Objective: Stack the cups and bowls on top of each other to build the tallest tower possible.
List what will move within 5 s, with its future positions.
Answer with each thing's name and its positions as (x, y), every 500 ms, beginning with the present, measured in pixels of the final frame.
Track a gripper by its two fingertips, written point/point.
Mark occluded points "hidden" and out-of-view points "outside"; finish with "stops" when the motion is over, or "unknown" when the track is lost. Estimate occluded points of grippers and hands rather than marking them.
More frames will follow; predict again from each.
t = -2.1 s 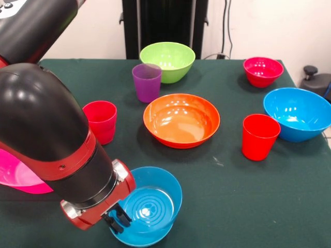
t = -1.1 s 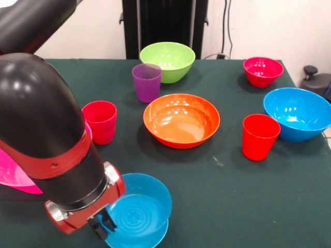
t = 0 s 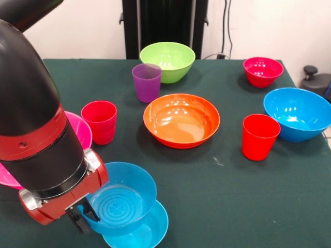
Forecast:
translucent blue bowl: (117, 198) (125, 201) (134, 204) (135, 206) (137, 210) (137, 213) (137, 214) (137, 214) (135, 214) (133, 213) (131, 206)
gripper: (97, 224)/(97, 224) (105, 228)/(105, 228) (117, 232)/(117, 232) (119, 234)/(119, 234) (121, 235)/(121, 235) (120, 238)/(120, 238) (119, 240)/(119, 240) (118, 240)/(118, 240) (118, 239)/(118, 239) (116, 237)/(116, 237) (115, 232)/(115, 232)

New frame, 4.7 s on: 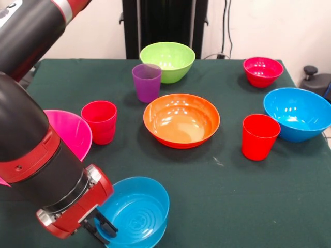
translucent blue bowl: (132, 211) (130, 204) (127, 192) (125, 186) (133, 183) (172, 186) (202, 186) (199, 183) (199, 183) (215, 188) (217, 188)
small light blue bowl: (134, 222) (133, 218) (133, 212) (132, 210) (141, 213) (182, 214) (217, 216) (236, 227) stops
gripper: (116, 235)/(116, 235) (115, 227)/(115, 227) (113, 216)/(113, 216) (112, 209)/(112, 209) (121, 208)/(121, 208) (162, 214)/(162, 214) (193, 214)/(193, 214) (184, 211)/(184, 211) (183, 213)/(183, 213) (200, 218)/(200, 218) (202, 218)/(202, 218)

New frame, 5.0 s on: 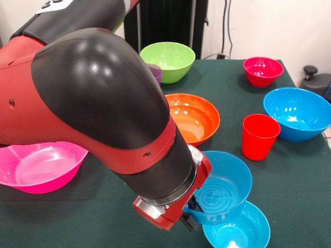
translucent blue bowl: (217, 188) (216, 199) (218, 214) (233, 216) (247, 213) (250, 213) (247, 213) (244, 210) (235, 209) (237, 213) (238, 214)
gripper: (202, 218)/(202, 218) (200, 229)/(200, 229) (204, 245)/(204, 245) (215, 247)/(215, 247) (229, 241)/(229, 241) (233, 238)/(233, 238) (228, 238)/(228, 238) (228, 226)/(222, 231) (228, 215)/(211, 233) (225, 212)/(208, 230) (226, 213)/(210, 230)

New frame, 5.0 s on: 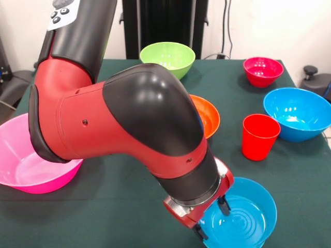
translucent blue bowl: (238, 214) (235, 211) (230, 214) (228, 216) (228, 216) (233, 211) (233, 212) (232, 211) (226, 209) (218, 207) (216, 208)
small light blue bowl: (235, 222) (233, 223) (231, 224) (231, 224) (231, 224) (231, 224) (231, 224) (229, 224) (224, 225) (218, 225) (218, 225)
gripper: (226, 213)/(210, 230) (228, 216)/(211, 234) (225, 221)/(207, 239) (224, 224)/(206, 241) (224, 224)/(206, 241) (211, 234)/(211, 234) (211, 234)/(211, 234) (211, 234)/(211, 234) (206, 233)/(206, 233) (197, 233)/(197, 233) (195, 232)/(195, 232)

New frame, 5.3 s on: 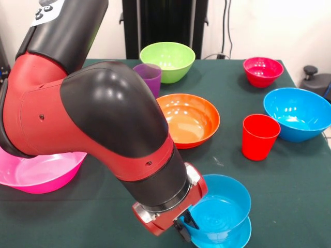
translucent blue bowl: (216, 208) (216, 209) (214, 198) (212, 197) (216, 201) (220, 205) (225, 212) (228, 215) (228, 216) (222, 211) (205, 196)
small light blue bowl: (218, 225) (218, 225) (218, 225) (218, 225) (218, 225) (218, 225) (222, 225) (226, 225) (225, 226) (220, 224) (208, 218)
gripper: (195, 232)/(195, 232) (195, 232)/(195, 232) (195, 223)/(195, 223) (192, 223)/(192, 223) (190, 228)/(190, 228) (201, 232)/(201, 232) (204, 239)/(204, 239) (208, 240)/(208, 240) (208, 240)/(208, 240) (201, 236)/(201, 236) (184, 217)/(184, 217)

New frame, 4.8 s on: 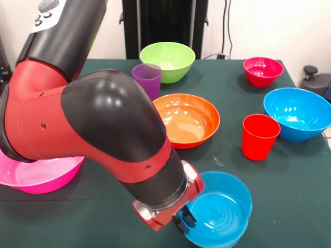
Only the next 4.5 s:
translucent blue bowl: (216, 205) (198, 191) (185, 182) (186, 182) (182, 178) (183, 178) (183, 179) (183, 181) (177, 215) (183, 225)
small light blue bowl: (216, 222) (204, 217) (199, 215) (199, 216) (198, 219) (198, 220) (198, 220) (199, 221) (217, 239) hidden
gripper: (194, 226)/(194, 226) (176, 211)/(176, 211) (170, 205)/(170, 205) (170, 204)/(170, 204) (167, 197)/(165, 198) (170, 183)/(155, 198) (166, 179)/(152, 193) (174, 197)/(158, 212) (193, 242)/outside (206, 246)/outside

